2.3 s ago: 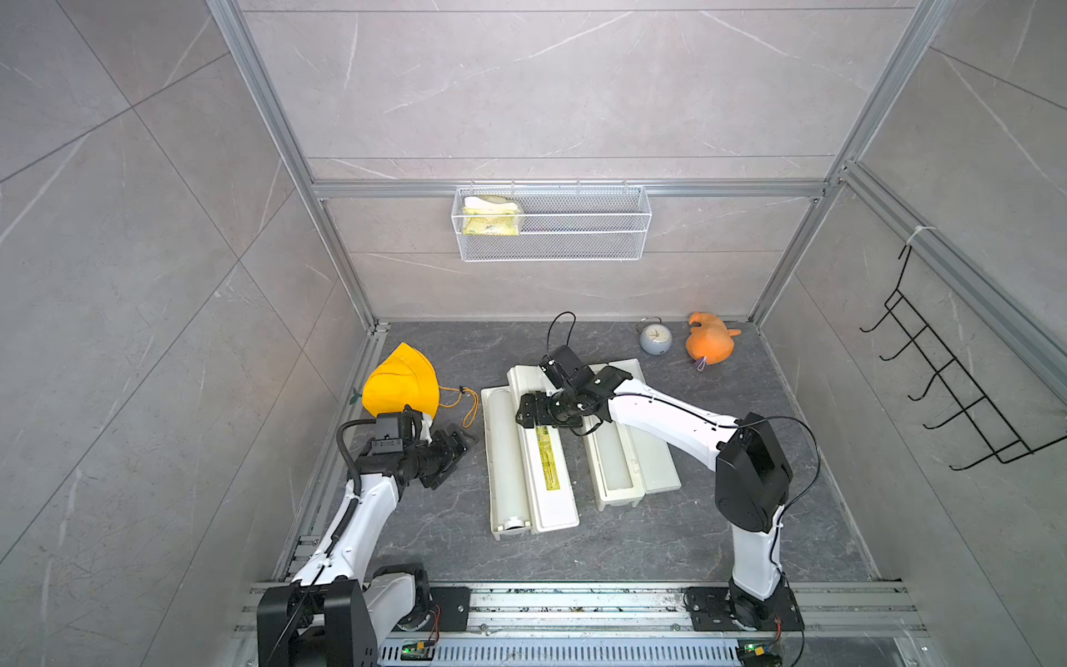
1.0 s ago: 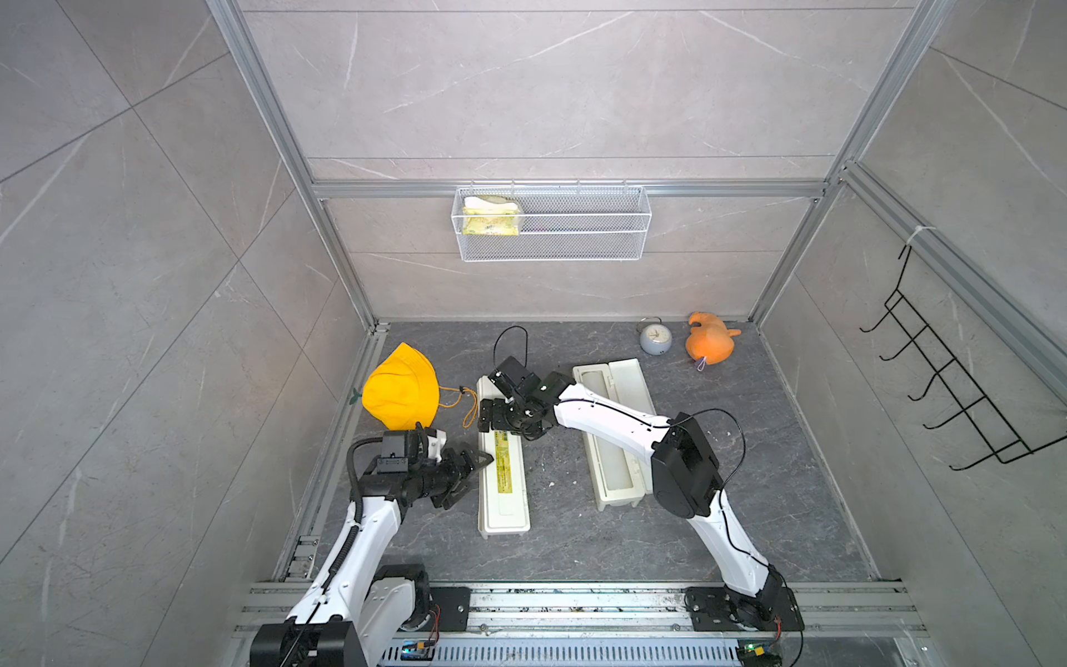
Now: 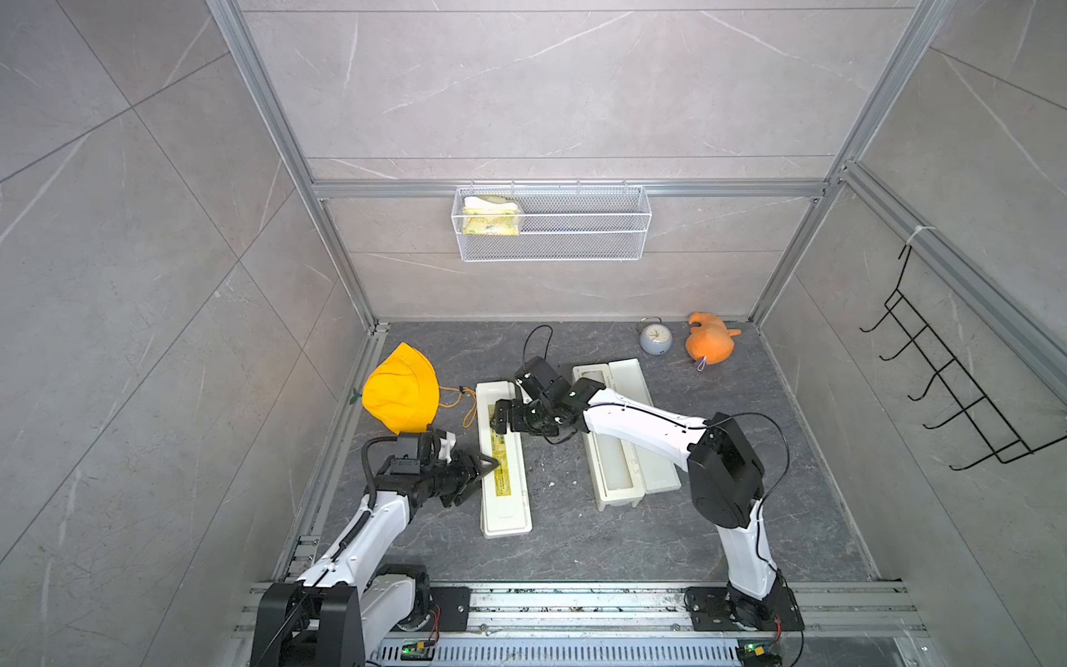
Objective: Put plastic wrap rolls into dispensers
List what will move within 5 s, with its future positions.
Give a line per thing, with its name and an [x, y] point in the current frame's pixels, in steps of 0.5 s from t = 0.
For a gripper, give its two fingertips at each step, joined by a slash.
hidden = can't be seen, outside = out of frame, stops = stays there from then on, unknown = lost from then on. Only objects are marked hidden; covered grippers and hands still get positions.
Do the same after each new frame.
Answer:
robot's left gripper: [483, 483]/[497, 465] [486, 483]/[500, 464] [483, 489]/[499, 468] [482, 487]/[498, 466] [483, 486]/[500, 464] [487, 486]/[504, 465] [488, 499]/[505, 476] [494, 502]/[506, 484] [497, 486]/[509, 470] [500, 476]/[514, 459] [489, 443]/[505, 423]
robot's right gripper: [492, 424]/[529, 426] [514, 473]/[547, 478] [497, 477]/[527, 482] [493, 473]/[524, 477] [503, 478]/[538, 479] [505, 496]/[535, 500] [507, 498]/[531, 504] [507, 488]/[532, 495] [509, 483]/[532, 493] [509, 472]/[538, 477] [503, 419]/[528, 428]

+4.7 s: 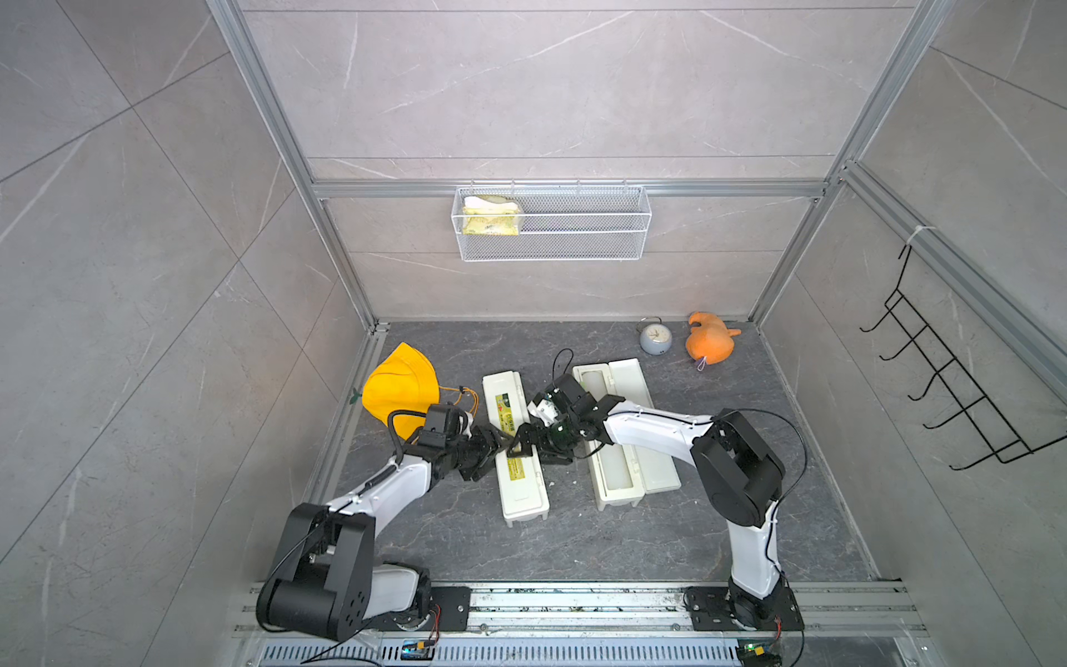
robot's left gripper: [498, 463]/[513, 444] [491, 428]/[505, 410] [489, 414]/[503, 397] [489, 405]/[502, 391] [493, 429]/[510, 411] [471, 467]/[486, 447] [473, 473]/[488, 453] [483, 470]/[497, 450] [491, 469]/[506, 448] stops
robot's right gripper: [508, 455]/[536, 461] [499, 404]/[521, 414] [501, 395]/[519, 406] [503, 396]/[522, 407] [515, 407]/[550, 406] [502, 420]/[541, 414] [499, 427]/[539, 420] [497, 429]/[537, 423] [493, 427]/[533, 424] [505, 426]/[545, 419] [543, 418]/[584, 414]

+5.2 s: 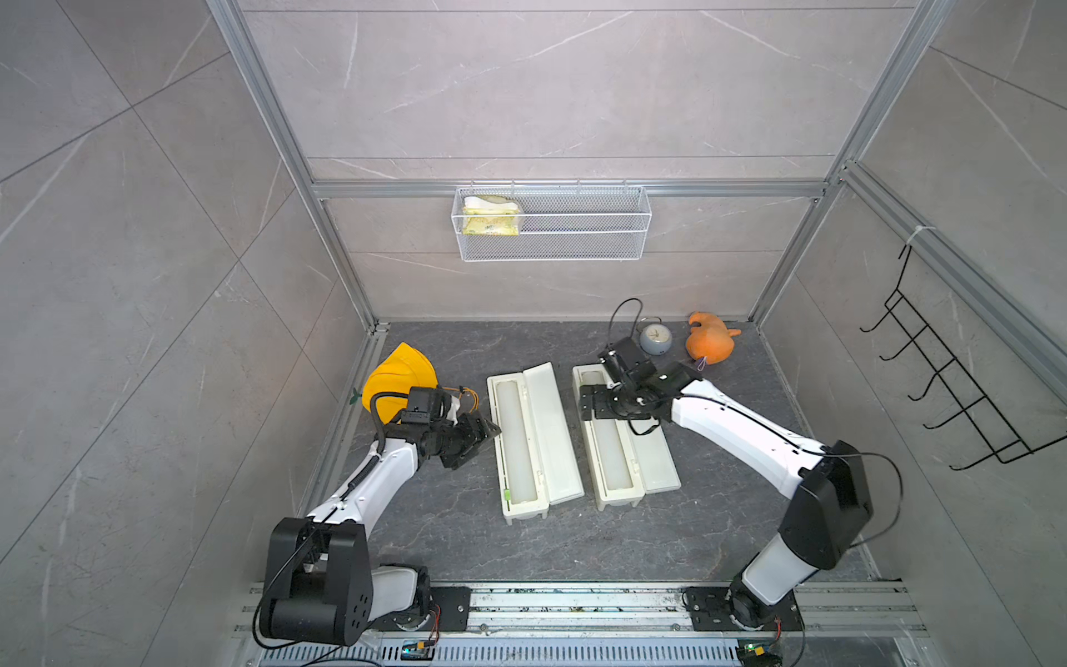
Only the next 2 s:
robot's left gripper: [478, 450]/[499, 431] [411, 424]/[448, 409] stops
robot's right gripper: [580, 407]/[621, 407] [691, 410]/[736, 422] [688, 415]/[731, 421] [680, 410]/[720, 414] [679, 410]/[720, 413]

